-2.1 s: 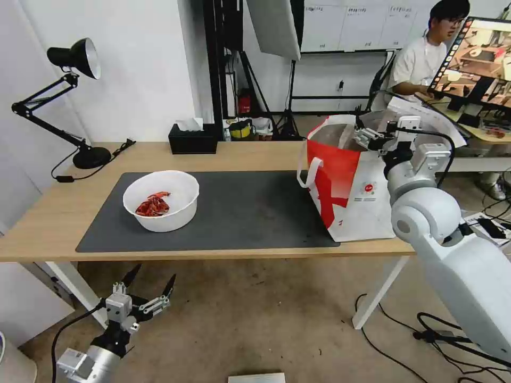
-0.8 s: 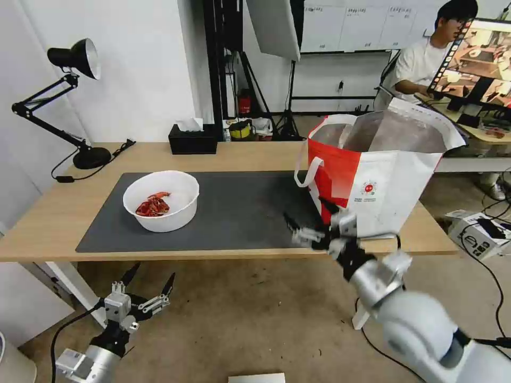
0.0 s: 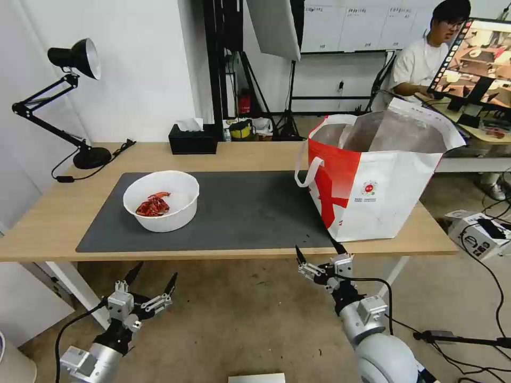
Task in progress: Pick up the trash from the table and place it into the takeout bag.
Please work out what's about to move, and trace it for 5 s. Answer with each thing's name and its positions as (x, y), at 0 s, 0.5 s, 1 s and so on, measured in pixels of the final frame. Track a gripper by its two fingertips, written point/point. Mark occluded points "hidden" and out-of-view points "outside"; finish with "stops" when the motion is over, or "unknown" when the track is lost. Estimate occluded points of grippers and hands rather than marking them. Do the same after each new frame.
white plastic bowl with crayfish shells: (161, 200) (161, 200) (161, 200) (161, 200) (161, 200) (161, 200) (161, 200) (162, 199) (162, 199) (161, 198) (169, 191)
robot's left gripper: (141, 264)/(177, 274) (142, 264)/(177, 274) (111, 227)/(149, 232) (111, 189)/(146, 189) (102, 184)/(135, 183) (109, 196)/(140, 191) (113, 200)/(144, 196) (117, 205)/(147, 200) (123, 203)/(140, 200) (131, 198)/(131, 198) (133, 179)/(133, 179)

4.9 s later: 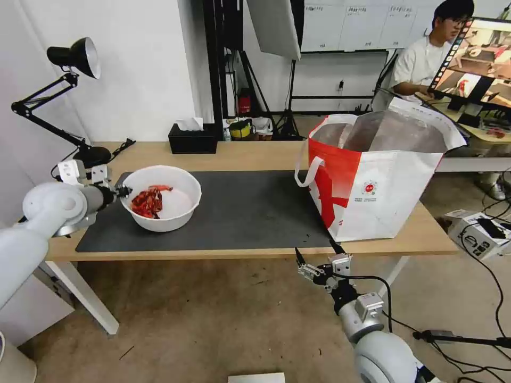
white plastic bowl with crayfish shells: (161, 198) (202, 165) (243, 132) (288, 100) (330, 88) (354, 92) (364, 103) (370, 107) (368, 109) (372, 125) (366, 157)
robot's left gripper: (131, 188)/(131, 188) (158, 147)/(158, 147) (199, 112)/(199, 112) (249, 84)/(249, 84) (302, 74)/(302, 74) (310, 80)/(310, 80) (324, 87)/(324, 87) (330, 99)/(330, 99) (328, 91)/(328, 91) (336, 108)/(336, 108) (340, 121)/(347, 122)

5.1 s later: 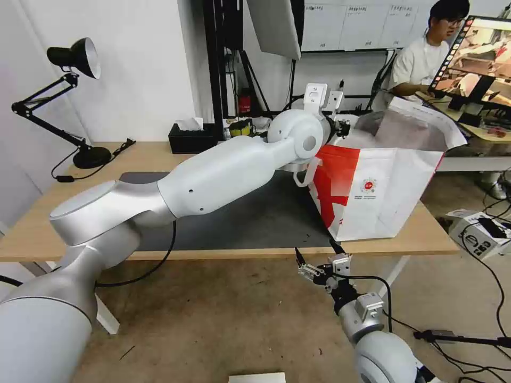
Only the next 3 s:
robot's left gripper: (339, 123)/(350, 124) (325, 112)/(357, 114) (279, 115)/(315, 117) (207, 131)/(240, 133) (134, 195)/(169, 194) (122, 237)/(159, 234) (128, 248)/(165, 245)

